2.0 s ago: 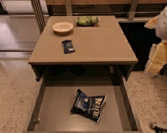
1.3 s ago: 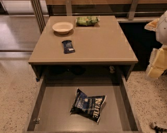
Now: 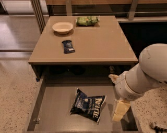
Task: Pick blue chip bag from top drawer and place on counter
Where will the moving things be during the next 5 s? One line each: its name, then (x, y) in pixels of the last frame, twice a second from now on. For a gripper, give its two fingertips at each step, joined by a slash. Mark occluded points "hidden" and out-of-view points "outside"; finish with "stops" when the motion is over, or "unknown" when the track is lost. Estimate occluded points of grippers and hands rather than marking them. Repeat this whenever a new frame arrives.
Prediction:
robot gripper: (109, 76)/(114, 121) (107, 78)/(111, 121) (101, 79)/(106, 120) (95, 81)/(99, 121) (91, 84)/(95, 123) (87, 86)/(92, 124) (85, 88)/(90, 125) (85, 89)/(89, 125) (84, 92)/(89, 123) (84, 96)/(87, 120) (84, 100)/(86, 117)

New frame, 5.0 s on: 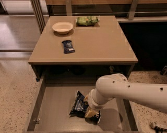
blue chip bag: (87, 107) (86, 108) (86, 108) (85, 106) (83, 102) (77, 99) (74, 95) (73, 91) (72, 84) (73, 67) (78, 51)
robot gripper: (84, 100)/(86, 117) (85, 103)/(86, 114) (85, 103)/(86, 113) (85, 101)/(85, 111) (81, 96)/(83, 107) (75, 93)/(78, 103) (72, 89)/(75, 100) (71, 85)/(74, 96) (70, 79)/(73, 89) (70, 61)/(74, 72) (74, 44)/(78, 54)

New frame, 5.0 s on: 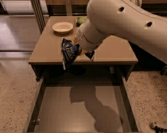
blue chip bag: (78, 51) (84, 47) (90, 44) (95, 42) (98, 45) stops
robot gripper: (74, 44)/(78, 54) (81, 40)/(84, 51) (87, 37)/(90, 47) (93, 36)/(95, 46) (96, 38)/(98, 48) (96, 39)/(98, 49) (97, 39)/(98, 49) (96, 38)/(99, 50) (94, 37)/(100, 54) (95, 31)/(103, 55) (96, 25)/(106, 56)

